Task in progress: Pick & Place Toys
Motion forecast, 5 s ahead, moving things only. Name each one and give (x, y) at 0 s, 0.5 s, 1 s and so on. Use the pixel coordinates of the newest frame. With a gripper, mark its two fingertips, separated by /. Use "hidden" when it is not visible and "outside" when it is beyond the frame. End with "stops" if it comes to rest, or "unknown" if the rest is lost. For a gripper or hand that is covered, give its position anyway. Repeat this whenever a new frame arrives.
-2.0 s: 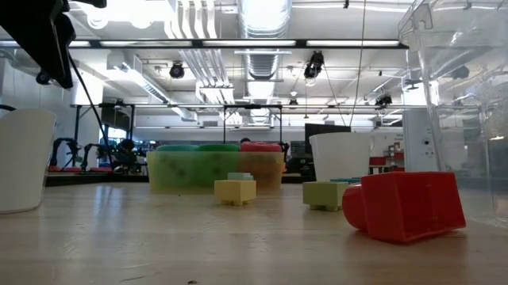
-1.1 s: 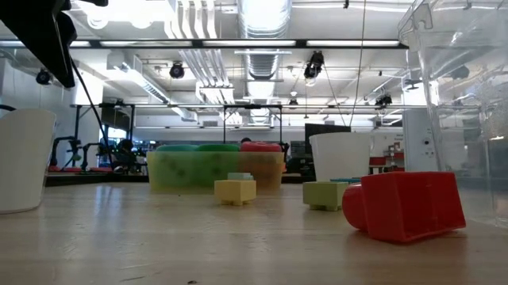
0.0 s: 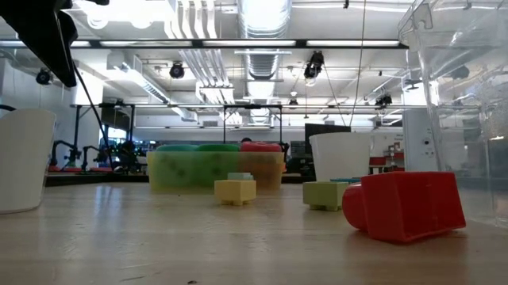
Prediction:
clear plastic pitcher: (467, 109) (467, 109) (470, 109) (475, 109) (479, 109) (479, 109) (476, 109) (473, 109) stops

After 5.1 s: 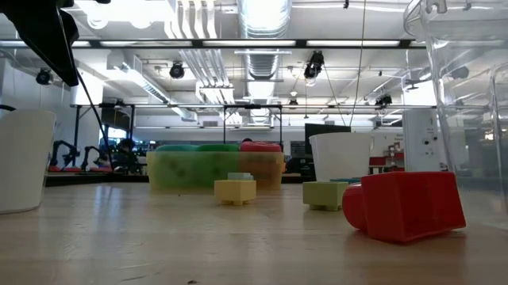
robot's left gripper: (76, 85)/(68, 70) (90, 82)/(76, 71) (85, 82)/(67, 71) (87, 79)/(69, 67) (88, 79)/(68, 67) (88, 79)/(69, 66) (88, 79)/(69, 66) (88, 79)/(69, 66) (89, 78)/(70, 65) (90, 78)/(71, 63) (98, 72)/(81, 49)
robot's right gripper: outside (355, 7)/(377, 29) (317, 68)/(349, 72) (315, 103)/(352, 103) (335, 141)/(370, 136) (341, 170)/(377, 167) (349, 186)/(377, 182) (352, 190)/(371, 186) (354, 190)/(368, 188) (361, 190)/(367, 189) (361, 156)/(367, 158)

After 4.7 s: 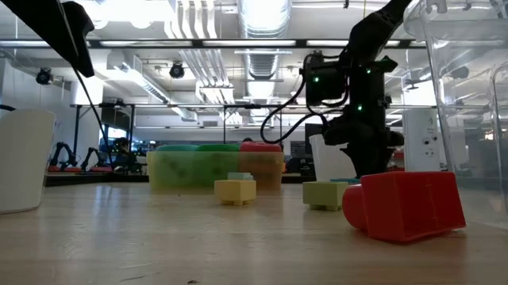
lime green toy brick: hidden (375, 127) (381, 73) (373, 39) hidden hidden hidden hidden hidden hidden hidden
robot's left gripper: (92, 76)/(74, 59) (99, 71)/(82, 47) (111, 59)/(99, 20) (159, 31)/outside outside outside outside outside outside outside outside
robot's right gripper: (363, 187)/(369, 186) (372, 132)/(378, 136) (371, 71)/(377, 78) (362, 36)/(367, 45) outside outside outside outside outside outside outside

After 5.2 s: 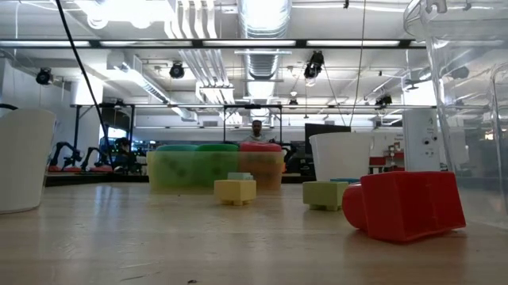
robot's right gripper: outside outside outside outside outside/(285, 30) stops

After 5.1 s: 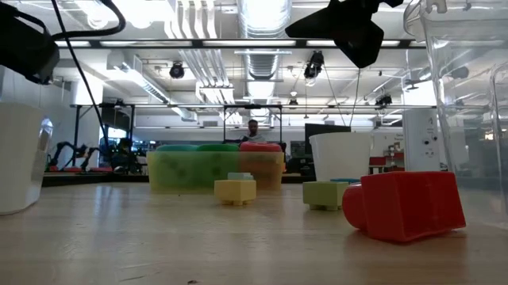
yellow toy brick: (235, 192) (235, 192) (235, 192) (235, 192) (231, 190) (227, 187) (216, 187) (196, 191) (176, 195) stops
robot's left gripper: outside outside (124, 50)/outside (186, 80)/(218, 18) (215, 152)/(260, 128) (215, 169)/(260, 164) (196, 190)/(243, 190) (174, 194)/(201, 193) (174, 192)/(195, 197) (167, 197)/(183, 205) (159, 207)/(170, 214)
robot's right gripper: outside/(286, 33) outside/(286, 33) outside/(293, 30) outside/(338, 35) (359, 20)/(362, 48) (361, 32)/(363, 55) (365, 29)/(366, 54) stops

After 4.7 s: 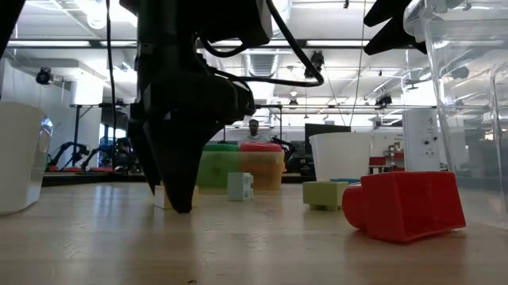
yellow toy brick: (176, 195) (177, 195) (170, 177) (118, 91) (46, 1) hidden hidden hidden hidden hidden hidden
robot's left gripper: (156, 205)/(173, 215) (162, 208)/(170, 213) (168, 193)/(174, 193) (115, 89)/(118, 78) (34, 2)/outside outside outside outside outside outside outside

